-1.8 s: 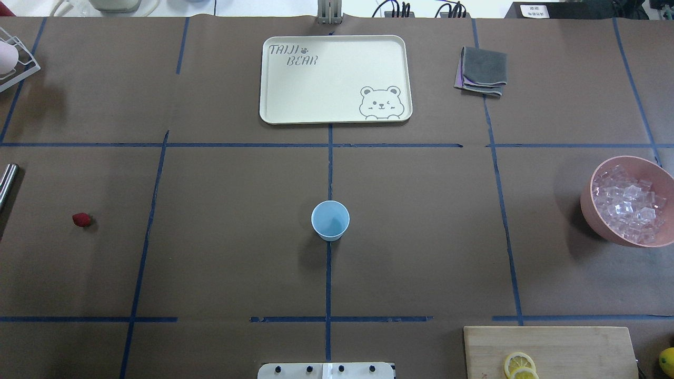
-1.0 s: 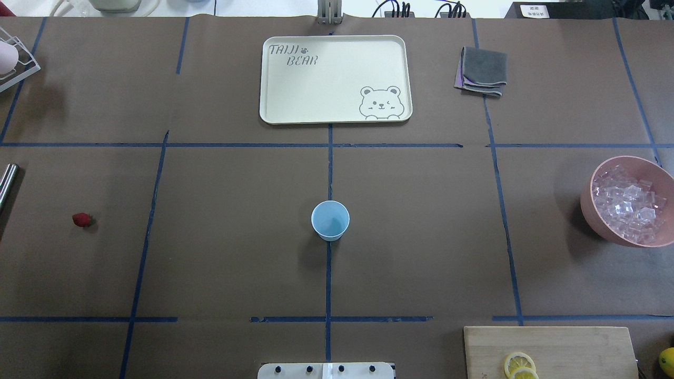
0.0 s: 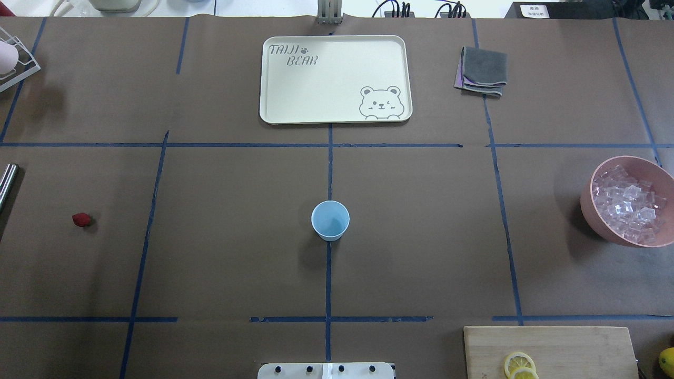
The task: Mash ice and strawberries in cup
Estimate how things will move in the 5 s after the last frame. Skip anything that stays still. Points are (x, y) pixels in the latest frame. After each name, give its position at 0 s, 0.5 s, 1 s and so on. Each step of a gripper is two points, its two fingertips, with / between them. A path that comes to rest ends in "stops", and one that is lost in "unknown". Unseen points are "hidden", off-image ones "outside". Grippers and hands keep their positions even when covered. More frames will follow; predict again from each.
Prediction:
robot's right gripper: outside outside outside outside outside (660, 210)/outside (644, 211)/(668, 212) (643, 213)/(667, 214) (645, 215)/(667, 216) (644, 215)/(666, 216) (638, 214)/(660, 215)

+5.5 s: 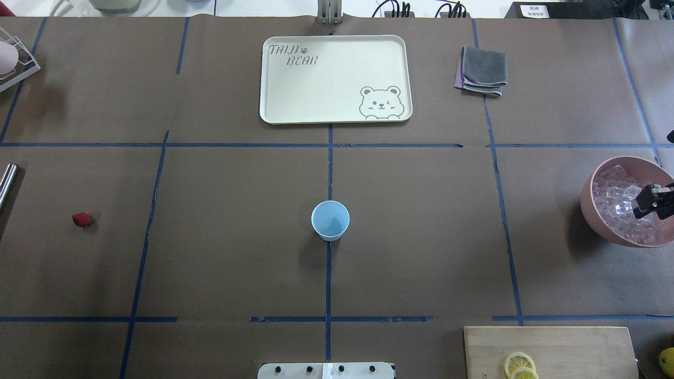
clear ice cube: (639, 212) (642, 210) (660, 209) (660, 184) (545, 148) (411, 146) (342, 176) (330, 195) (328, 209) (326, 223) (326, 223)
robot's right gripper: (637, 215)/(659, 215) (640, 213)/(650, 213) (662, 209)/(672, 209) (649, 166)/(660, 166) (533, 115)/(543, 115) (393, 148)/(404, 149) (329, 184)/(339, 185) (324, 199)/(335, 199) (323, 207)/(334, 208) (315, 213)/(341, 214) (307, 213)/(348, 215)

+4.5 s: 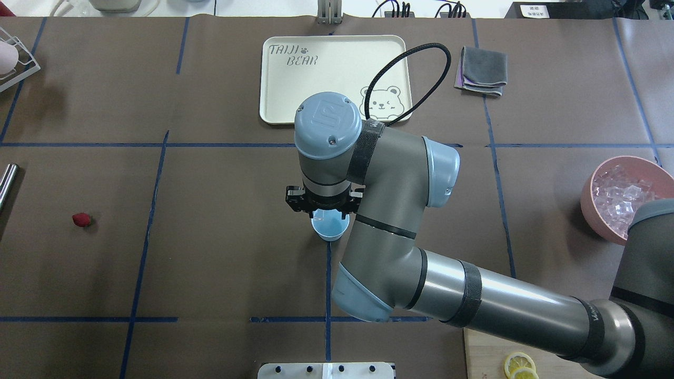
robot's right gripper: (316, 213)/(340, 214) (307, 213)/(348, 215) (326, 183)/(371, 187) (428, 152)/(476, 156) (540, 160)/(587, 162) (592, 183)/(636, 186) (605, 196)/(646, 198) (611, 202)/(649, 205) (610, 204)/(646, 207) (605, 208)/(639, 211) (607, 211)/(639, 213)

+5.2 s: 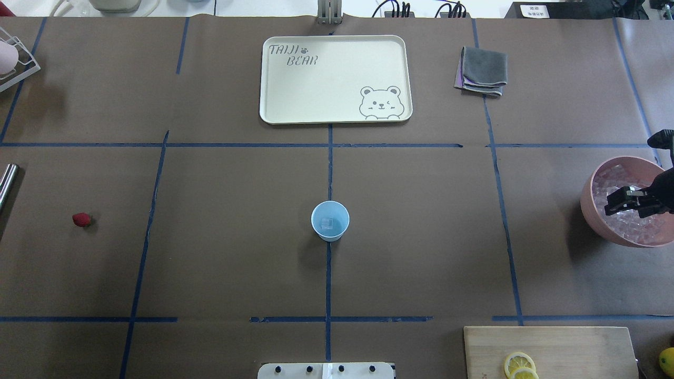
clear ice cube: (623, 208) (624, 208) (625, 208) (623, 193) (557, 164) (471, 178) (399, 194) (354, 205) (335, 215) (328, 219) (330, 222)
robot's right gripper: (608, 211)/(639, 213) (609, 210)/(633, 212) (623, 205)/(633, 206) (623, 190)/(634, 191) (545, 162)/(557, 163) (442, 179)/(454, 180) (367, 201)/(378, 201) (337, 207)/(348, 207) (327, 215)/(338, 215) (321, 218)/(333, 218) (317, 218)/(336, 218)

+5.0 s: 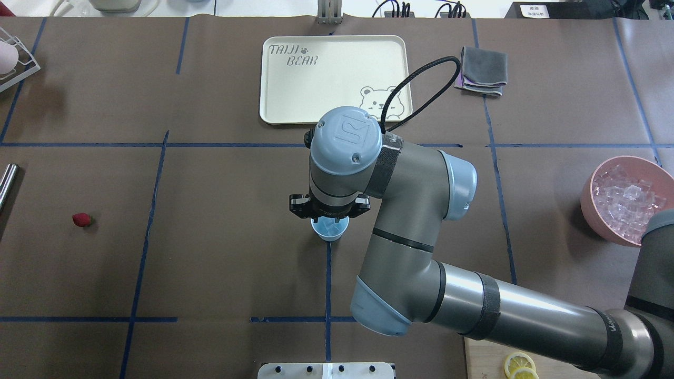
robot's right gripper: (317, 218)/(336, 218) (304, 216)/(348, 215) (313, 207)/(358, 209) (426, 167)/(477, 170) (559, 161)/(611, 158) (612, 157)/(660, 160) (618, 163)/(665, 168) (613, 171)/(657, 176) (609, 185)/(651, 189) (620, 193)/(660, 198) (621, 189)/(660, 193)

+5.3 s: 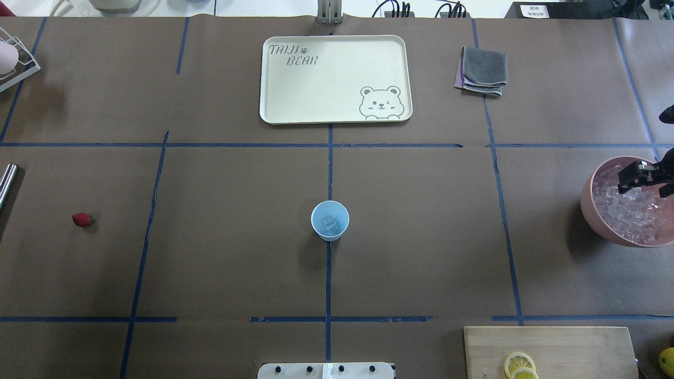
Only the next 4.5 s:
clear ice cube: (632, 193) (632, 193) (632, 193) (632, 193) (632, 193) (632, 193) (634, 194) (609, 173) (566, 153) (453, 163)
robot's right gripper: (621, 192)/(659, 195) (618, 196)/(652, 199) (616, 192)/(647, 194) (617, 187)/(647, 189) (617, 188)/(648, 190) (619, 190)/(646, 192) (627, 188)/(637, 189) (646, 162)/(658, 164) (553, 148)/(565, 148) (424, 166)/(435, 166)

